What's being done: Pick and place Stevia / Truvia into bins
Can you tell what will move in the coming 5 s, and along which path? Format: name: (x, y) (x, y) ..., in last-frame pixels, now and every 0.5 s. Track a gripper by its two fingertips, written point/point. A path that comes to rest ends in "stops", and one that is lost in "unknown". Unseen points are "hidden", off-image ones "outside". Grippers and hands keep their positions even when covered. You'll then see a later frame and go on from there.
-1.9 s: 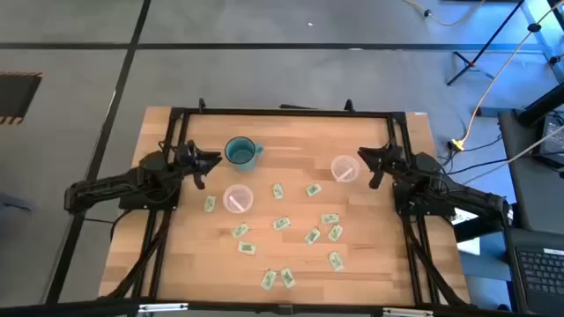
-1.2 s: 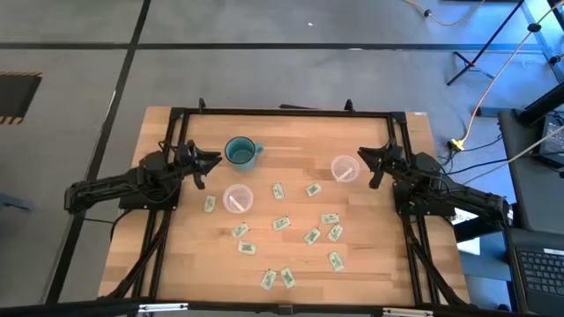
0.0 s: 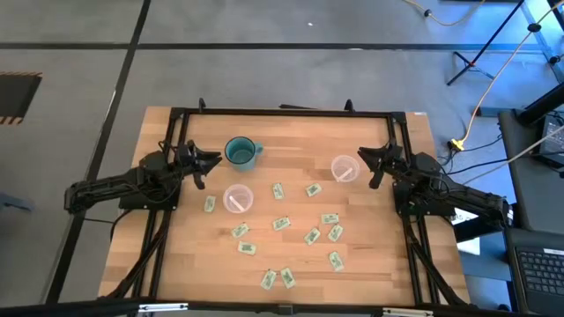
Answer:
robot's right gripper: (358, 152)/(359, 149) (358, 152)/(359, 149) (358, 152)/(359, 149) (358, 152)/(359, 149) (358, 152)/(359, 149) (361, 154)/(362, 150) (334, 169)/(334, 164) (306, 199)/(305, 194) (308, 197)/(308, 193) stops

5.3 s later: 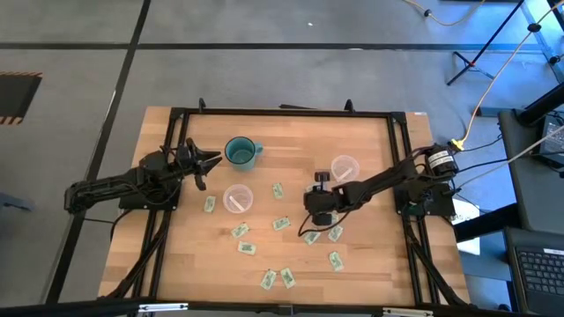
robot's left gripper: (221, 154)/(222, 158) (221, 154)/(222, 158) (221, 154)/(222, 158) (221, 154)/(222, 158) (221, 154)/(222, 158) (221, 154)/(222, 158) (221, 154)/(222, 158) (221, 154)/(222, 158) (221, 159)/(222, 164) (225, 171)/(224, 178) (227, 196)/(226, 202)
robot's right gripper: (310, 197)/(310, 193) (310, 195)/(310, 192) (310, 195)/(310, 194) (310, 185)/(310, 185) (340, 174)/(340, 174) (344, 170)/(344, 170) (341, 170)/(341, 169) (341, 170)/(341, 169) (336, 171)/(340, 166) stops

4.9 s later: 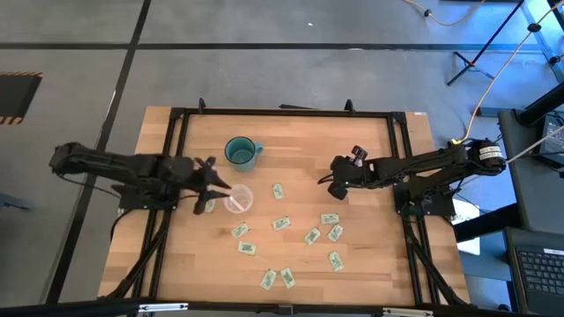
green and white sweetener packet: (210, 203) (210, 203) (210, 203) hidden hidden hidden hidden hidden hidden (255, 198) (255, 198)
clear plastic cup: (238, 198) (238, 198) (238, 198) (238, 198) (238, 198) (248, 198) stops
robot's left gripper: (231, 190)/(229, 197) (217, 195)/(217, 201) (213, 196)/(214, 202) (209, 200)/(210, 204) (210, 203)/(210, 203) (227, 193)/(227, 193) (248, 187)/(248, 187) (249, 196)/(249, 196) (250, 193)/(250, 197) (248, 193)/(247, 198) (242, 218)/(240, 225)

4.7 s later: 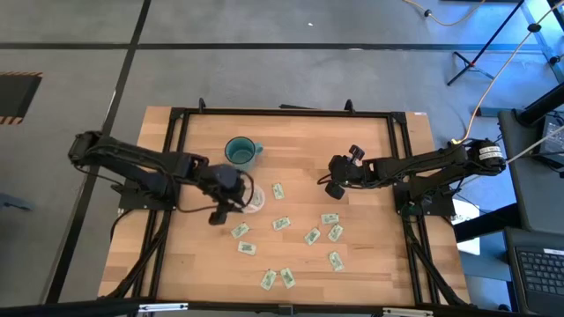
robot's left gripper: (244, 207)/(242, 212) (239, 227)/(237, 234) (238, 230)/(237, 235) (236, 231)/(235, 236) (235, 233)/(235, 235) (234, 233)/(234, 233) (246, 206)/(246, 206) (247, 202)/(247, 202) (247, 200)/(247, 204) (249, 224)/(246, 230) (250, 242)/(247, 248)

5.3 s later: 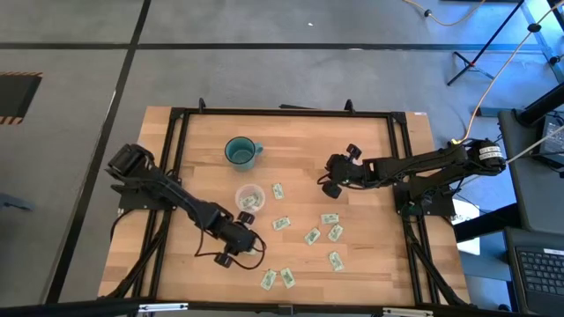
green and white sweetener packet: (247, 248) (247, 248) hidden hidden (251, 203) (252, 204) (252, 204) (252, 205) (250, 205) (249, 205) (243, 205)
robot's left gripper: (248, 244)/(245, 250) (243, 245)/(242, 248) (241, 245)/(240, 245) (248, 206)/(248, 207) (248, 199)/(248, 200) (247, 199)/(247, 202) (267, 180)/(268, 185) (280, 183)/(280, 189) (283, 189)/(282, 194) stops

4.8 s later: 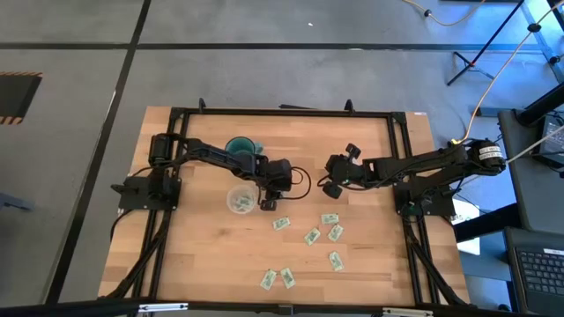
green and white sweetener packet: (278, 191) (278, 191) (277, 191) hidden hidden hidden (240, 202) (240, 202) (240, 202) hidden hidden
robot's left gripper: (281, 192)/(280, 197) (281, 193)/(280, 197) (281, 194)/(281, 195) (263, 193)/(263, 193) (247, 202)/(247, 202) (245, 198)/(246, 201) (260, 198)/(260, 203) (275, 212)/(274, 219) (280, 218)/(278, 224) (281, 223)/(279, 228) (279, 223)/(279, 226)

